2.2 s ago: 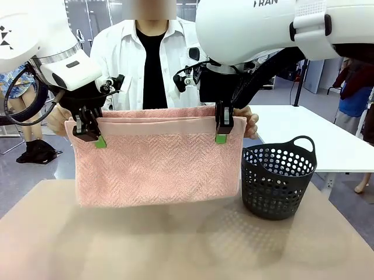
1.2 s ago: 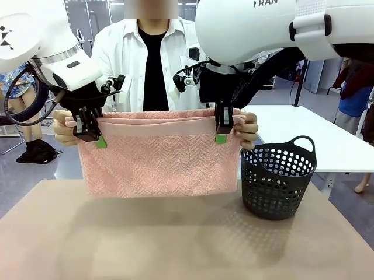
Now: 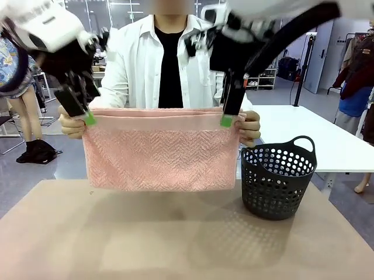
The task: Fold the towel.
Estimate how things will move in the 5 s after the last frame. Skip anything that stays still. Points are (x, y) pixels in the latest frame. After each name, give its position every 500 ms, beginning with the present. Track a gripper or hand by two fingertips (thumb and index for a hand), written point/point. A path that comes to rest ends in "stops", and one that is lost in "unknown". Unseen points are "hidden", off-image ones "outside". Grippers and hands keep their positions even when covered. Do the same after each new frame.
pink towel: (161, 149) (160, 144) (152, 220) (153, 217) (172, 215) (184, 214) (186, 215) (182, 217) (176, 224) (171, 229) (171, 229)
hand on the left: (81, 108)/(81, 117) (84, 108)/(92, 117) (98, 204)/(82, 215) (109, 203)/(97, 205) (158, 174)/(151, 182) (202, 188)/(200, 199) (201, 191)/(199, 202) (184, 197)/(179, 207) (172, 201)/(167, 214) (167, 185)/(165, 192) (182, 160)/(186, 164)
hand on the right: (235, 111)/(237, 116) (227, 114)/(224, 123) (207, 202)/(220, 215) (203, 199)/(213, 205) (202, 199)/(212, 205) (206, 198)/(212, 206) (206, 197)/(213, 205) (197, 196)/(210, 207) (201, 197)/(207, 204) (213, 184)/(211, 190) (219, 167)/(219, 172)
robot's left gripper: (94, 125)/(100, 101) (23, 65)/(23, 38) outside outside outside outside stops
robot's right gripper: (225, 108)/(225, 128) (287, 59)/(285, 74) outside outside outside outside stops

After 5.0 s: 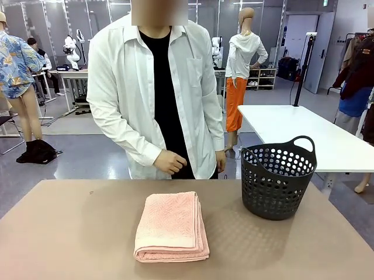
black perforated basket: (278, 180) (272, 173) (258, 156) (268, 126) (292, 110) (297, 111) stops
hand on the left: (182, 160)/(186, 164) (202, 156)/(206, 164) (223, 148)/(227, 161) (248, 127)/(253, 135) (281, 111)/(285, 117) (259, 133)/(252, 140) (230, 167)/(217, 172) (236, 167)/(225, 172) (243, 166)/(232, 171) (249, 168)/(238, 173) (253, 172)/(243, 178)
hand on the right: (219, 167)/(219, 172) (238, 151)/(244, 159) (240, 133)/(250, 138) (247, 111)/(259, 115) (268, 97)/(275, 101) (275, 102)/(274, 110) (259, 113)/(263, 118) outside outside outside outside
robot's left gripper: outside outside outside outside outside outside outside outside (69, 185)/(50, 201) (76, 188)/(58, 204) (79, 188)/(63, 205)

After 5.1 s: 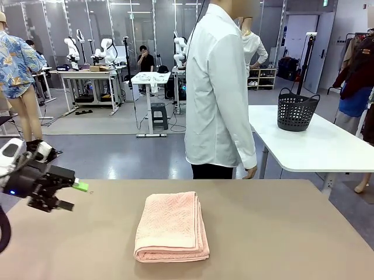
pink towel: (171, 229) (171, 229) (171, 229) (171, 229) (173, 229) (175, 229) (178, 229) (178, 229) (171, 227) (133, 218) (74, 218)
hand on the left: (254, 173)/(244, 178) (244, 161)/(234, 166) (238, 154)/(228, 159) (236, 154)/(227, 159) (238, 156)/(229, 161) (240, 157)/(231, 162) (242, 157)/(232, 162) (243, 157)/(233, 162) stops
robot's left gripper: (85, 190)/(71, 207) (115, 205)/(106, 221) (133, 214)/(123, 229) (148, 213)/(138, 228) (157, 215)/(152, 222) (158, 221)/(156, 223) (159, 222)/(157, 224) (159, 221)/(158, 224) (159, 221)/(157, 224) (122, 203)/(121, 205) (67, 200)/(66, 202)

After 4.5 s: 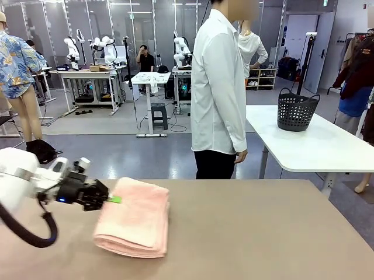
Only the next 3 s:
pink towel: (133, 218) (74, 218) (50, 228) (48, 228) (47, 232) stops
robot's left gripper: (122, 203)/(121, 205) (67, 200)/(66, 202) (33, 213)/(31, 215) (34, 211)/(27, 217) (30, 198)/(15, 209) (27, 183)/(13, 194) (28, 184)/(14, 194)

